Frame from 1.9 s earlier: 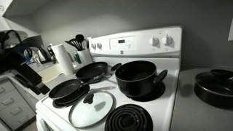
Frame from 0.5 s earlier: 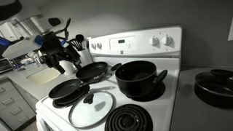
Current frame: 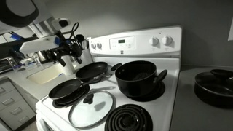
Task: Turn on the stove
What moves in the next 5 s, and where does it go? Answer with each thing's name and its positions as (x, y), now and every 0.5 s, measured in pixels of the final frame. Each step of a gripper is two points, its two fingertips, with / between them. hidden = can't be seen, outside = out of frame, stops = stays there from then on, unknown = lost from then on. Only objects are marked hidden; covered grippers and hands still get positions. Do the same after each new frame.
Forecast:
gripper: (81, 62)/(66, 65) (76, 57)/(62, 59) (83, 53)/(69, 55) (84, 52)/(70, 54) (84, 51)/(71, 53) (90, 47)/(78, 50) (90, 45)/(80, 48) (88, 43)/(79, 46) stops

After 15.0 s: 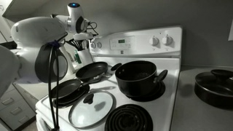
gripper: (90, 42)/(81, 43) (90, 42)/(81, 44) (91, 43)/(81, 45) (91, 43)/(81, 45) (91, 43)/(81, 44) (90, 43)/(81, 44) (90, 43)/(81, 44) (89, 43)/(82, 44) (87, 43)/(86, 43) (89, 42)/(89, 42) (90, 41)/(90, 41)

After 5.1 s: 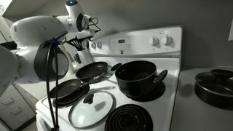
gripper: (90, 40)/(90, 40) (91, 41)/(91, 41) (91, 42)/(91, 42) (91, 42)/(91, 42) (91, 42)/(91, 42) (91, 42)/(91, 42) (91, 45)/(91, 45) (90, 45)/(90, 45) (87, 43)/(87, 43) (83, 40)/(83, 40) (82, 41)/(82, 41)

